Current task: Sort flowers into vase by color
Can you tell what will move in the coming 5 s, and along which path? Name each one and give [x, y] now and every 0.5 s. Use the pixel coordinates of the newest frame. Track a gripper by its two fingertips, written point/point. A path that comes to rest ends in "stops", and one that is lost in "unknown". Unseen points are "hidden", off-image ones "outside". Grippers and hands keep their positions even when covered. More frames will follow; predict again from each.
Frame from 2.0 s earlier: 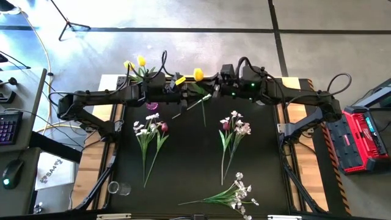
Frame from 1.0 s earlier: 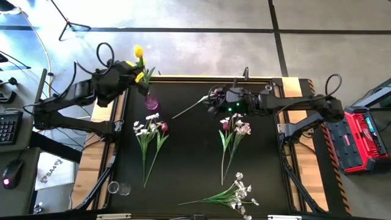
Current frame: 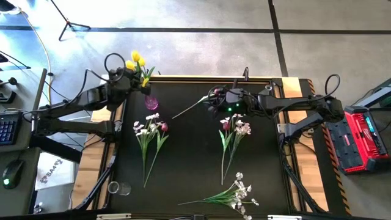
yellow tulip: [141, 73] [143, 83] [144, 87] stops
left gripper: [147, 79]/[141, 84] [149, 88]/[143, 93] [144, 89]/[139, 95] [137, 90]/[133, 96] [133, 93]/[128, 100] [144, 103]/[140, 109] [170, 110]/[167, 115] [201, 112]/[197, 118] [207, 98]/[204, 107] [200, 98]/[202, 106] [198, 99]/[201, 105]
right gripper: [203, 102]/[208, 111] [212, 104]/[216, 112] [214, 106]/[218, 114] [216, 110]/[221, 117] [219, 115]/[226, 121] [222, 121]/[229, 125] [225, 120]/[233, 125] [232, 112]/[237, 119] [232, 111]/[236, 117] stops

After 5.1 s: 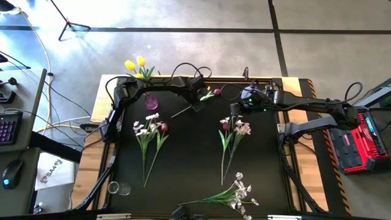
red tulip: [198, 101] [199, 100] [205, 95] [218, 84] [227, 88] [234, 91] [250, 84] [266, 77] [277, 72] [282, 68] [278, 71]
left gripper: [198, 100]/[200, 105] [199, 100]/[200, 102] [202, 97]/[203, 100] [212, 91]/[212, 93] [220, 97]/[219, 100] [220, 103]/[218, 106] [217, 104]/[215, 108] [213, 105]/[211, 110] [211, 106]/[208, 111] stops
right gripper: [231, 108]/[235, 114] [231, 108]/[235, 115] [230, 109]/[234, 116] [227, 99]/[233, 107] [224, 90]/[228, 97] [230, 90]/[232, 93] [245, 85]/[247, 88] [260, 80]/[261, 83] [271, 76]/[272, 79] [275, 72]/[276, 75] [273, 72]/[275, 76]

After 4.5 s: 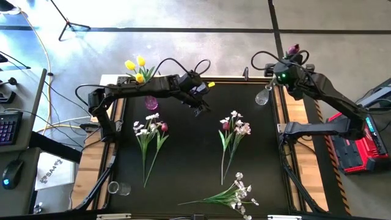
red tulip: [282, 68] [278, 71] [275, 74] stops
red tulip: [157, 150] [157, 150] [157, 150] [157, 150] [157, 150] [157, 150] [157, 151] [179, 141] [200, 115] [205, 107] [223, 98]
left gripper: [211, 108]/[208, 112] [209, 106]/[206, 111] [207, 105]/[204, 110] [189, 108]/[186, 112] [177, 124]/[171, 126] [167, 134]/[159, 134] [167, 135]/[163, 135] [186, 127]/[184, 128] [203, 101]/[202, 103] [207, 93]/[206, 95] [206, 93]/[206, 97]
right gripper: [275, 72]/[276, 75] [273, 72]/[275, 76] [271, 72]/[274, 76] [265, 68]/[269, 78] [245, 71]/[251, 80] [232, 81]/[238, 89] [232, 81]/[238, 89] [238, 95]/[244, 102] [219, 107]/[223, 114] [206, 106]/[208, 111] [221, 102]/[222, 104]

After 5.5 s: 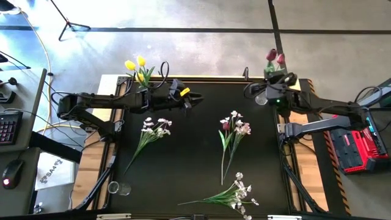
red tulip: [269, 75] [278, 72] [280, 69] [276, 71] [271, 76] [268, 78] stops
red tulip with open petals: [225, 149] [225, 149] [225, 149] [225, 149] [225, 149] [225, 149] [225, 149] [224, 149] [223, 146] [220, 139] [218, 132]
left gripper: [202, 94]/[203, 100] [202, 94]/[203, 98] [202, 94]/[203, 98] [202, 94]/[203, 99] [201, 94]/[203, 99] [201, 94]/[202, 100] [199, 98]/[201, 104] [197, 102]/[199, 108] stops
right gripper: [266, 84]/[268, 86] [272, 81]/[274, 84] [272, 79]/[274, 81] [269, 79]/[271, 82] [261, 82]/[264, 86] [245, 89]/[249, 97] [224, 119]/[231, 123] [219, 135]/[228, 136] [218, 134]/[226, 135] [216, 128]/[222, 129] [214, 122]/[217, 123]

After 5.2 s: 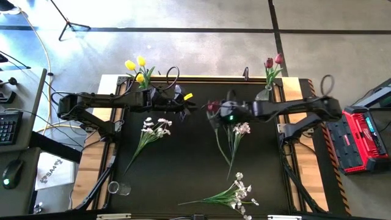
red tulip with open petals: [217, 130] [229, 106] [251, 88] [276, 76] [286, 71] [290, 69] [280, 70] [274, 73] [269, 80] [266, 86] [266, 86]
left gripper: [196, 104]/[198, 109] [196, 103]/[197, 109] [196, 102]/[198, 108] [195, 100]/[197, 106] [195, 97]/[197, 103] [195, 97]/[197, 102] [194, 96]/[196, 101] [194, 96]/[196, 101] [195, 97]/[196, 103] [194, 104]/[195, 109] [185, 118]/[183, 123]
right gripper: [213, 119]/[216, 120] [228, 97]/[230, 99] [251, 82]/[254, 84] [277, 72]/[279, 74] [287, 67]/[290, 69] [292, 66]/[294, 68] [280, 68]/[283, 70] [274, 72]/[276, 75] [268, 79]/[272, 83] [259, 85]/[263, 92] [246, 94]/[246, 97]

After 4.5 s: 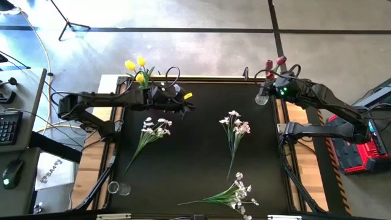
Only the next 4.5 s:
white flower bunch: [149, 139] [149, 139] [149, 139] [149, 139] [154, 139] [149, 145] [136, 155] [125, 163] [119, 162] [112, 162]
left gripper: [194, 104]/[195, 109] [185, 118]/[183, 123] [160, 138]/[153, 137] [147, 147]/[142, 143] [149, 148]/[146, 145] [141, 155]/[138, 154] [124, 166]/[121, 166] [109, 174]/[106, 175] [102, 174]/[99, 176] [95, 175]/[92, 177]
right gripper: [259, 85]/[263, 92] [246, 94]/[246, 97] [243, 95]/[242, 99] [240, 97]/[238, 102] [239, 97]/[236, 101] [234, 100]/[232, 105] [228, 107]/[226, 114] [222, 113]/[222, 120] [219, 113]/[221, 121] [216, 113]/[220, 121]

